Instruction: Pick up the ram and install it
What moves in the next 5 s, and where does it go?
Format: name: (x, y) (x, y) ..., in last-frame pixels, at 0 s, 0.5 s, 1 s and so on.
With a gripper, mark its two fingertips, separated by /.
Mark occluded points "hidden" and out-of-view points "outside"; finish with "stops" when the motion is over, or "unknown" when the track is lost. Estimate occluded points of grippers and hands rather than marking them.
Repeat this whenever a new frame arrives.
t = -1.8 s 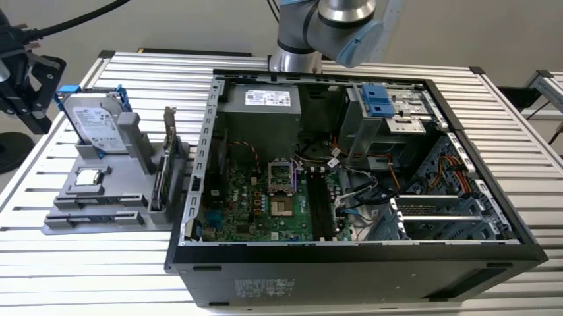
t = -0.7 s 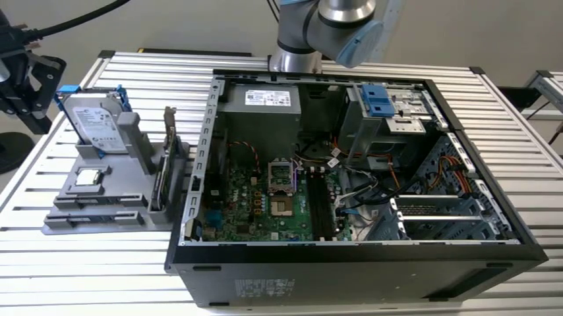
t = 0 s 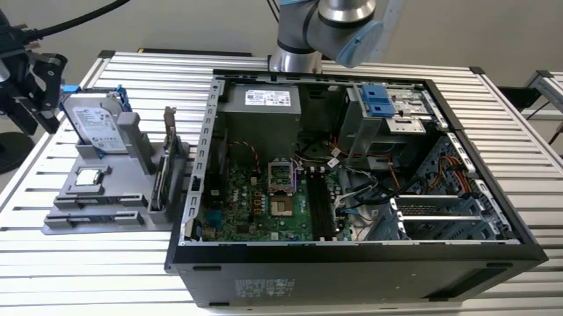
gripper: (74, 119)/outside (74, 119)/outside (74, 120)/outside (74, 122)/outside (73, 124)/(2, 120) (73, 126)/(4, 119) (72, 128)/(6, 118) (70, 130)/(8, 116) (69, 131)/(10, 115) (67, 133)/(12, 114) (66, 135)/(15, 113)

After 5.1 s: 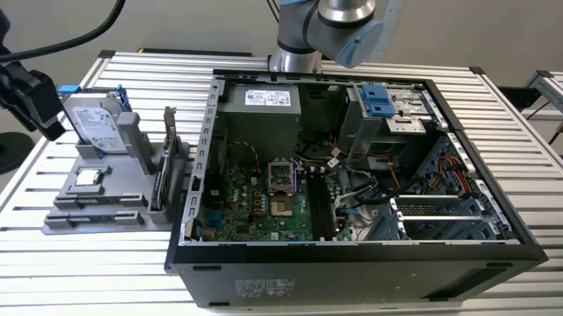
gripper: (66, 135)/(15, 113) (64, 137)/(17, 112) (62, 139)/(20, 111) (60, 140)/(22, 111) (58, 142)/(24, 110) (56, 143)/(26, 109) (55, 145)/(28, 109) (52, 146)/(30, 109) (50, 148)/(32, 108) (47, 149)/(35, 108) (45, 150)/(37, 108)

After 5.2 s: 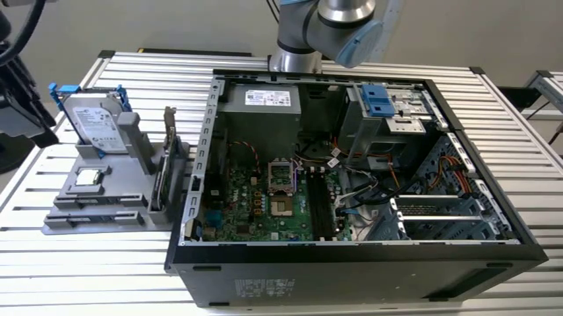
gripper: (44, 151)/(38, 108) (41, 152)/(40, 108) (38, 153)/(42, 108) (35, 154)/(44, 108) (32, 155)/(46, 108) (29, 156)/(47, 108) (25, 157)/(49, 108) (21, 158)/(51, 109) (17, 158)/(52, 109) stops

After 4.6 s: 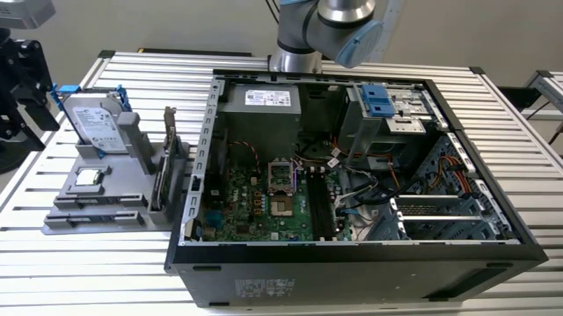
gripper: (16, 158)/(53, 109) (16, 160)/(53, 111) (18, 163)/(54, 114) (20, 165)/(55, 116) (21, 166)/(55, 117) (22, 167)/(56, 118) (23, 168)/(57, 119) (24, 169)/(58, 120) (25, 171)/(59, 122) stops

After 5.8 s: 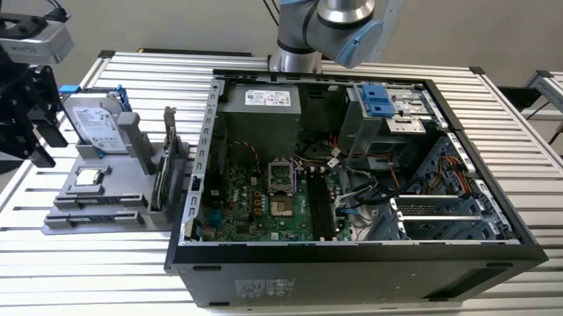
gripper: (30, 176)/(61, 127) (31, 177)/(61, 128) (33, 177)/(61, 129) (34, 178)/(62, 130) (35, 179)/(62, 130) (35, 180)/(63, 131) (37, 181)/(63, 132) (38, 182)/(64, 134) stops

